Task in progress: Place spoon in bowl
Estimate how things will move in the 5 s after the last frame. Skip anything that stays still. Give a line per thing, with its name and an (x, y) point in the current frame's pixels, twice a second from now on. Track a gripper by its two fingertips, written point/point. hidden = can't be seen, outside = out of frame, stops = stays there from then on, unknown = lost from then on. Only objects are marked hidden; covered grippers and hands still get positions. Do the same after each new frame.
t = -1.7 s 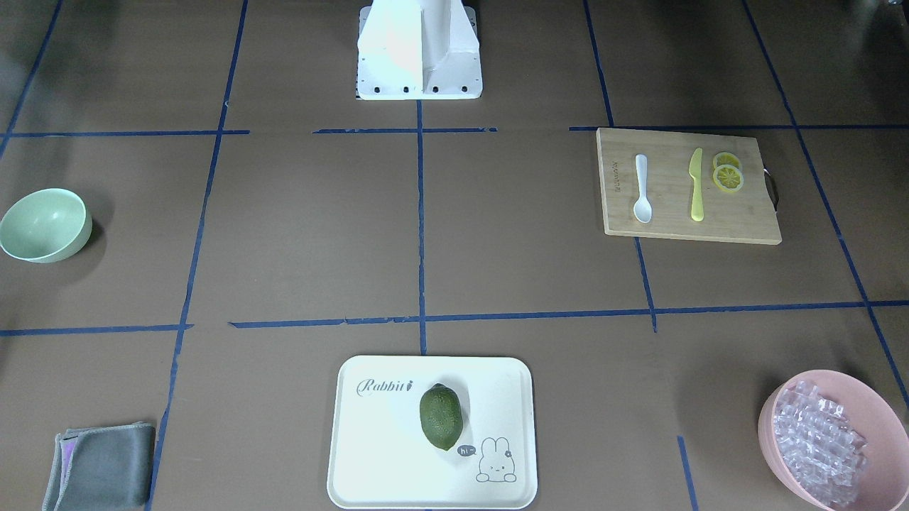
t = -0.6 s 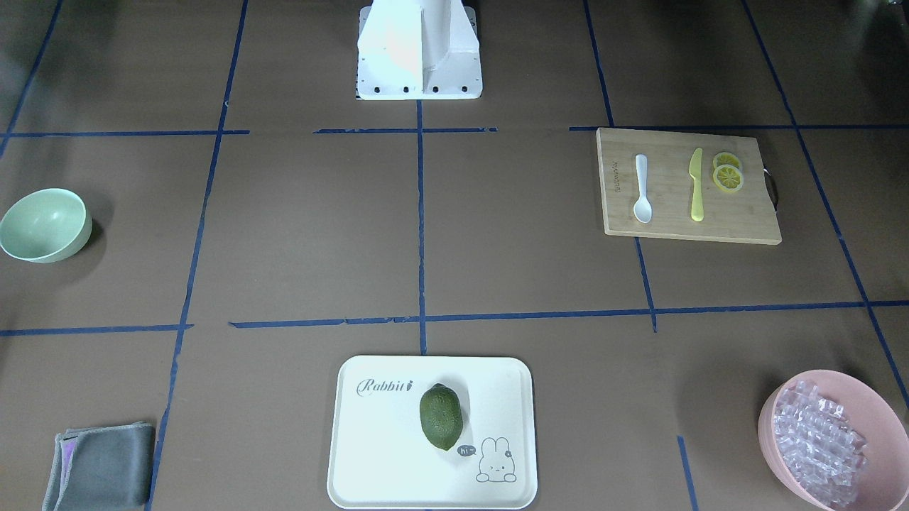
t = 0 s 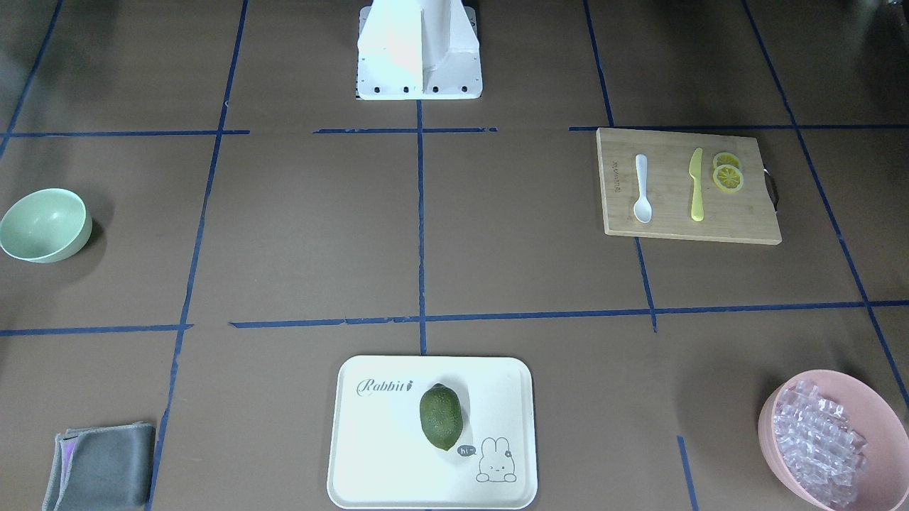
mint green bowl: (45, 226) (45, 226) (45, 226) (45, 226) (45, 226) (45, 226) (44, 226) (33, 225) (47, 223) (128, 221) (286, 223)
robot's right gripper: outside outside outside outside (27, 233)/outside (30, 232)/outside (25, 236)/(0, 237) (13, 236)/(12, 236) (2, 226)/(0, 226) (112, 215)/(109, 215) (316, 202)/(314, 202)

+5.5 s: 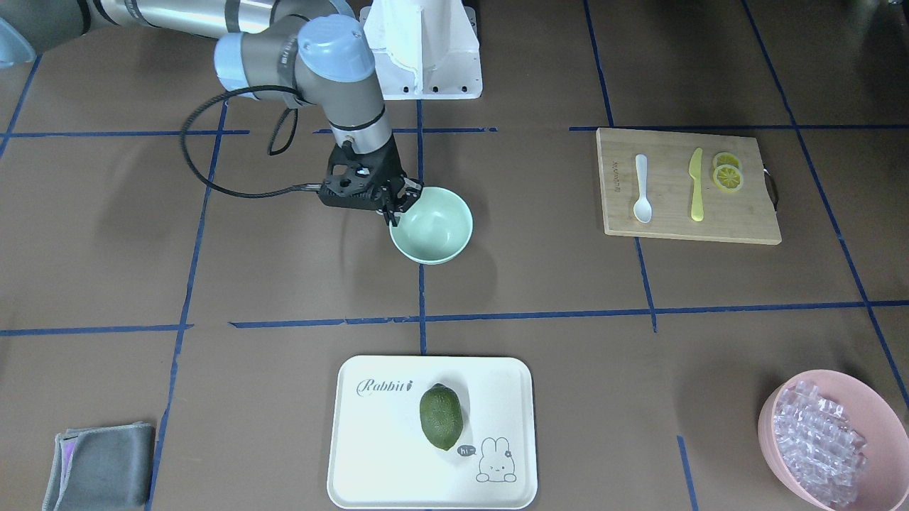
robot's left gripper: outside outside outside outside outside (865, 169)/(813, 166) (740, 171)/(691, 172) (701, 186)/(655, 188) (673, 185)/(630, 187) (669, 186)/(627, 188) (665, 189)/(629, 190)
robot's right gripper: (396, 220)/(393, 220) (399, 224)/(397, 224) (396, 223)/(390, 222) (408, 222)/(372, 218) (411, 218)/(363, 213) (381, 207)/(328, 201) (305, 227)/(245, 225) (200, 239)/(134, 242) (164, 240)/(96, 244) (149, 239)/(80, 244) (147, 239)/(78, 245)

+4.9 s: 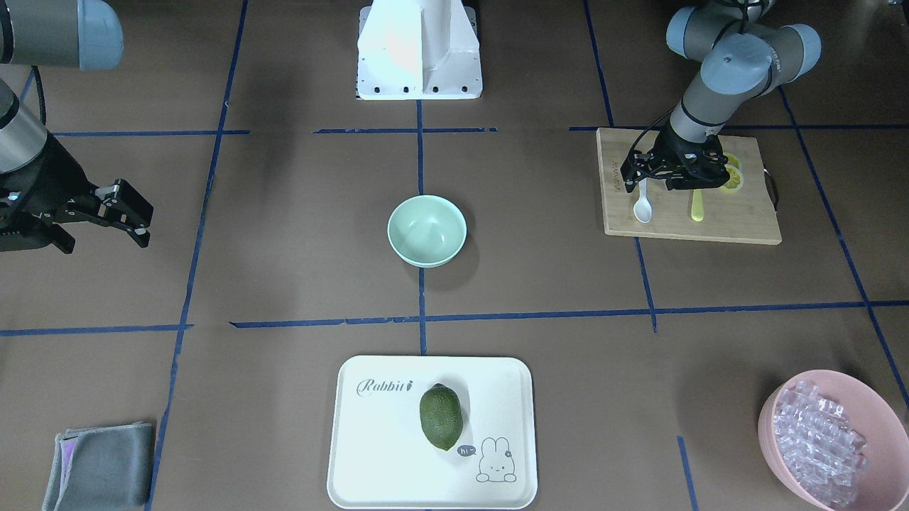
white plastic spoon: (642, 190) (642, 190) (642, 190) (643, 191) (634, 187) (605, 174) (576, 161) (536, 164) (473, 200) (440, 208) (429, 214)
robot's left gripper: (666, 188)/(628, 190) (663, 188)/(627, 190) (661, 188)/(627, 189) (652, 189)/(634, 190) (646, 190)/(639, 190) (645, 182)/(638, 182) (619, 153)/(611, 154) (535, 153)/(527, 154) (469, 195)/(460, 196) (432, 200)/(423, 201) (433, 198)/(414, 200)
robot's right gripper: (148, 239)/(78, 245) (146, 239)/(76, 245) (144, 240)/(74, 245) (141, 240)/(72, 244) (142, 240)/(72, 244) (137, 239)/(68, 243) (67, 227)/outside outside outside outside outside

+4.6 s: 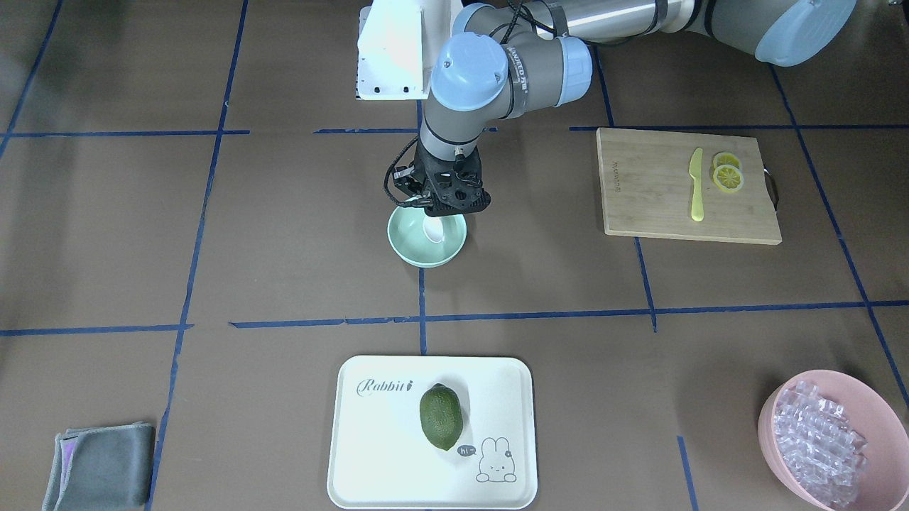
robot's left gripper: (431, 200)/(422, 201) (437, 196)/(407, 198) (456, 194)/(406, 198) (555, 192)/(503, 193) (702, 193)/(646, 190) (908, 195)/(850, 190) outside outside stops

